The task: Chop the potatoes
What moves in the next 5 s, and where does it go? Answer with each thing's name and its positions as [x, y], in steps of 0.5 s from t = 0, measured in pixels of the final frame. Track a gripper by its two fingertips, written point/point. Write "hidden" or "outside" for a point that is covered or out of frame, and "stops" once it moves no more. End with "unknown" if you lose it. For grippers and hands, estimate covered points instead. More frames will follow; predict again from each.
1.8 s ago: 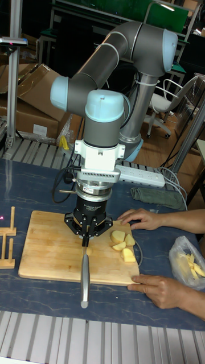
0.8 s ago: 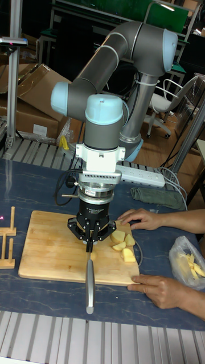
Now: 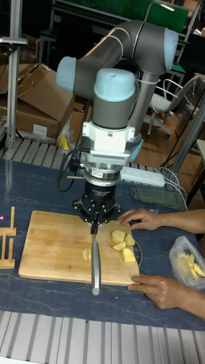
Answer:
steel kitchen knife: [95, 249] [95, 254] [94, 259] [94, 262] [95, 263] [95, 264] stops
black two-finger gripper: [93, 234]/[96, 234] [92, 239]/[95, 239] [92, 244]/[95, 244] [91, 247]/[95, 247] [92, 248]/[95, 249] [93, 249]/[96, 249] stops

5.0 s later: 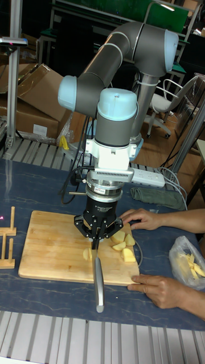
steel kitchen knife: [96, 265] [98, 264] [99, 264] [100, 264] [101, 265] [101, 265] [100, 265] [100, 265] [99, 266] stops

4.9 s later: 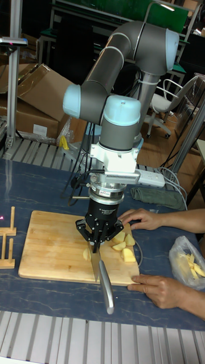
steel kitchen knife: [99, 267] [100, 264] [102, 261] [100, 261] [98, 262] stops
black two-finger gripper: [94, 253]/[97, 253] [96, 250]/[99, 250] [98, 246]/[101, 246] [96, 246]/[99, 246] [93, 247]/[97, 247] stops

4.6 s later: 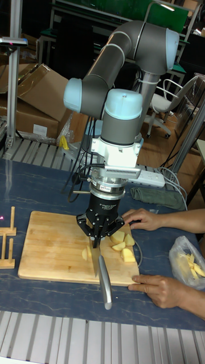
steel kitchen knife: [98, 262] [98, 262] [98, 263] [97, 262] [96, 259] [95, 256] [95, 254] [96, 255] [96, 256] stops
small potato wedge: [89, 252] [89, 252] [89, 252] [88, 251] [87, 250] [86, 250] stops
black two-finger gripper: [94, 248]/[97, 248] [94, 248]/[97, 248] [93, 249]/[96, 249] [93, 248]/[96, 248] [92, 245]/[95, 245] [92, 242]/[95, 242] [91, 240]/[95, 240] [92, 241]/[95, 241] [93, 242]/[96, 242] [92, 243]/[95, 243] [91, 243]/[94, 243]

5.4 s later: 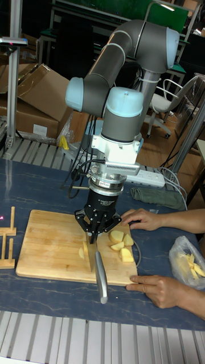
steel kitchen knife: [95, 257] [95, 259] [95, 258] [96, 253] [99, 250] [100, 254] [99, 258] [99, 260] [98, 260] [98, 261] [100, 248]
black two-finger gripper: [91, 244]/[94, 244] [90, 245]/[94, 245] [91, 245]/[94, 245] [92, 239]/[95, 239] [95, 237]/[99, 237] [95, 240]/[99, 240] [94, 244]/[98, 244] [94, 246]/[97, 246] [93, 246]/[97, 246] [93, 247]/[96, 247] [95, 234]/[99, 234]

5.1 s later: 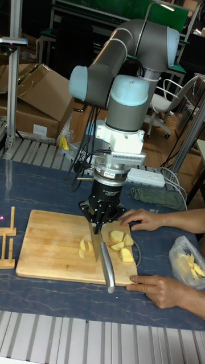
steel kitchen knife: [100, 248] [101, 253] [101, 258] [100, 259] [101, 259] [101, 258] [102, 258] stops
black two-finger gripper: [95, 234]/[99, 234] [96, 240]/[99, 240] [96, 244]/[99, 244] stops

